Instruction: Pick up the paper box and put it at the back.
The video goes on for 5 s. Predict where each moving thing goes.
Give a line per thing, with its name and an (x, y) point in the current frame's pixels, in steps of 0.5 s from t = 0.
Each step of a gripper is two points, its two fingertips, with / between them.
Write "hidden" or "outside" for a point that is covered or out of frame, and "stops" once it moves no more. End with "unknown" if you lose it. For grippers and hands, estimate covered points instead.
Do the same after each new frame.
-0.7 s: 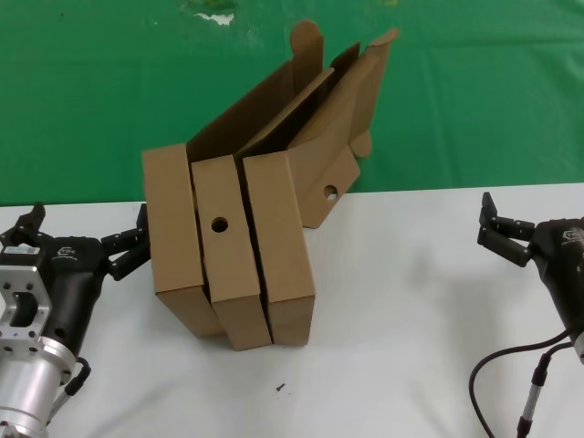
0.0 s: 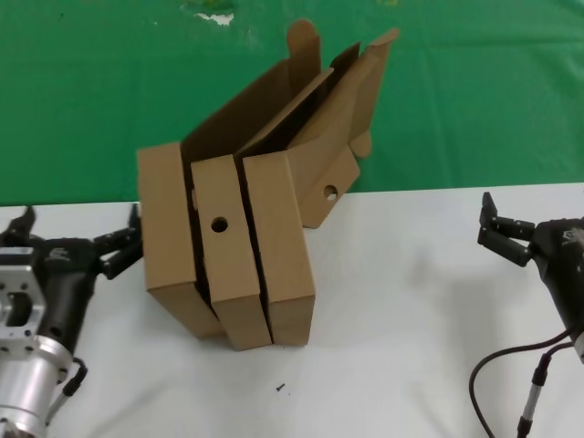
brown paper box with open lid: (305, 198) (305, 198) (305, 198) (321, 198) (343, 196) (354, 193) stops
brown paper box with round hole: (258, 206) (258, 206) (258, 206) (274, 204) (296, 201) (307, 199) stops
brown paper box with open lid: (209, 187) (207, 186) (204, 186) (226, 187) (254, 187) (260, 182) (253, 179) stops
left gripper: (31, 207)/(136, 205) (41, 215)/(139, 211) (51, 222)/(142, 217) (77, 220)/(164, 210) (107, 210)/(191, 198) (104, 203)/(185, 190) (40, 206)/(130, 187) (28, 203)/(112, 185) (41, 195)/(101, 182) (56, 187)/(87, 180) (68, 184)/(76, 183)
right gripper: (486, 193)/(582, 185) (486, 193)/(582, 185) (486, 193)/(582, 185) (486, 193)/(582, 185) (486, 193)/(582, 185) (486, 193)/(582, 185) (487, 192)/(582, 185) (467, 249)/(554, 211) (414, 312)/(478, 237) (360, 349)/(399, 256) (355, 360)/(383, 287)

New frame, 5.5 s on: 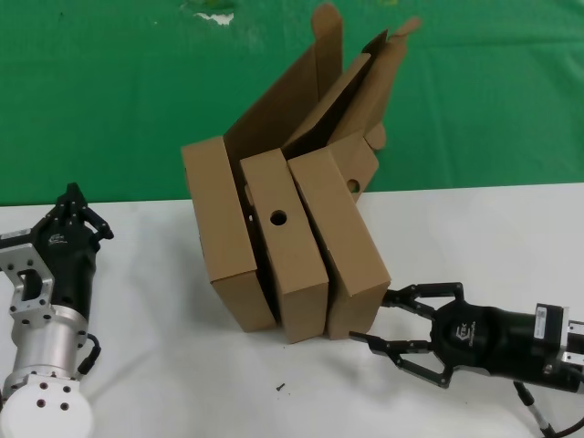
brown paper box with open lid: (350, 193) (365, 190) (442, 161) (506, 124) (502, 102) (500, 88) (497, 85) (487, 92) (477, 99) stops
brown paper box with round hole: (304, 198) (307, 193) (309, 188) stops
left gripper: (69, 184)/(75, 183) (69, 184)/(75, 183) (69, 184)/(75, 183) (69, 184)/(74, 183) (69, 184)/(74, 183) (69, 184)/(75, 183) (70, 185)/(75, 183) (70, 186)/(77, 185) (71, 187)/(78, 186) (67, 194)/(99, 189) (53, 205)/(122, 195)
right gripper: (349, 335)/(369, 299) (347, 318)/(358, 310) (402, 276)/(410, 275) (478, 232)/(483, 229) (504, 208)/(508, 205) (502, 185)/(506, 182) (495, 176)/(506, 161) (484, 174)/(510, 131) (473, 172)/(515, 100) (455, 180)/(521, 103) (449, 181)/(533, 117)

